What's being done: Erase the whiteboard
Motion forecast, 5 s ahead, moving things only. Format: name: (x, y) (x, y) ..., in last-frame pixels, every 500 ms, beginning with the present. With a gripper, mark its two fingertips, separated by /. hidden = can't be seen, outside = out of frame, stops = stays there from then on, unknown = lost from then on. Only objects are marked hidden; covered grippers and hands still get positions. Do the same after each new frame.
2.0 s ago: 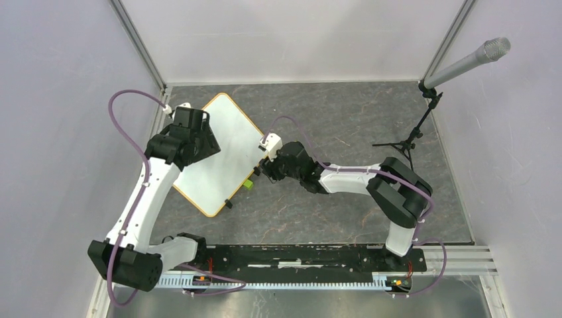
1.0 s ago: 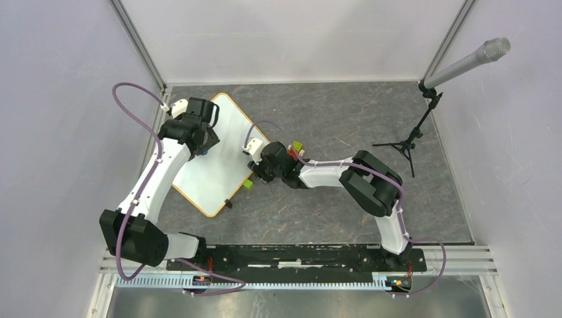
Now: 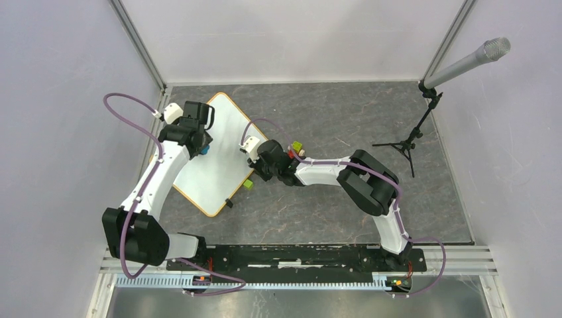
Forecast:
blue eraser: (203, 148) (199, 149) (183, 153) hidden (192, 143) (177, 150) (167, 158) (175, 156) (172, 159) (180, 159) (184, 157)
robot's left gripper: (192, 150)/(201, 142) (192, 148)/(198, 142) (168, 153)/(173, 148) (164, 154)/(167, 149) (187, 137)/(191, 134) (167, 151)/(171, 147) (156, 158)/(159, 154) (177, 151)/(181, 148) (156, 162)/(160, 158) (183, 159)/(187, 155) (172, 156)/(175, 152)

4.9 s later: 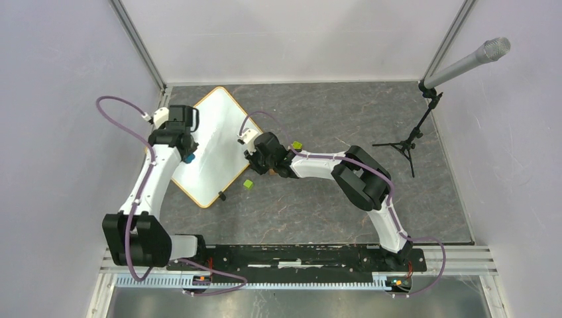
blue eraser: (188, 156) (169, 166) (188, 151) (182, 143) (167, 148) (164, 150) hidden (162, 150) (168, 150) (175, 153) (189, 159)
robot's left gripper: (181, 154)/(185, 151) (161, 168)/(164, 164) (183, 148)/(187, 145) (183, 139)/(187, 137) (150, 151)/(153, 147) (166, 148)/(169, 145) (159, 149)/(163, 145) (153, 150)/(157, 147) (160, 150)/(164, 146) (162, 150)/(166, 146) (185, 157)/(189, 154)

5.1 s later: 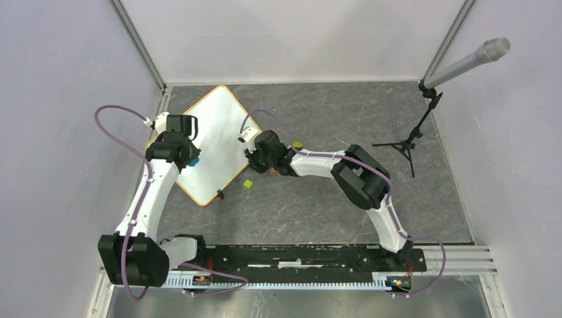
blue eraser: (191, 160) (163, 157) hidden hidden hidden hidden hidden (198, 169) (216, 168) (251, 184) (283, 209)
robot's left gripper: (186, 157)/(189, 154) (154, 155)/(157, 151) (154, 152)/(157, 148) (143, 143)/(147, 139) (150, 153)/(153, 149) (148, 145)/(151, 141) (174, 166)/(177, 163) (191, 167)/(195, 164) (202, 164)/(206, 162) (259, 180)/(263, 180) (270, 205)/(288, 206)
robot's right gripper: (252, 165)/(253, 163) (252, 165)/(253, 163) (252, 165)/(253, 163) (252, 165)/(253, 163) (252, 165)/(253, 163) (251, 165)/(253, 164) (251, 165)/(253, 164) (263, 173)/(269, 165) (283, 167)/(296, 153) (315, 145)/(334, 136) (315, 146)/(334, 138)

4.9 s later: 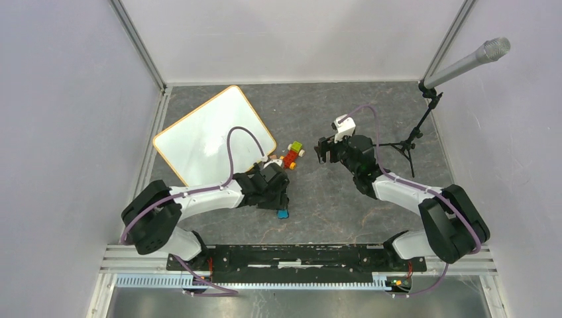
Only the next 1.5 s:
robot's left gripper: (273, 205)/(287, 206) (258, 187)/(281, 189) (241, 171)/(262, 179) (220, 162)/(238, 173)
robot's right gripper: (315, 146)/(334, 138) (316, 145)/(336, 136) (334, 157)/(358, 143) (362, 163)/(389, 148)

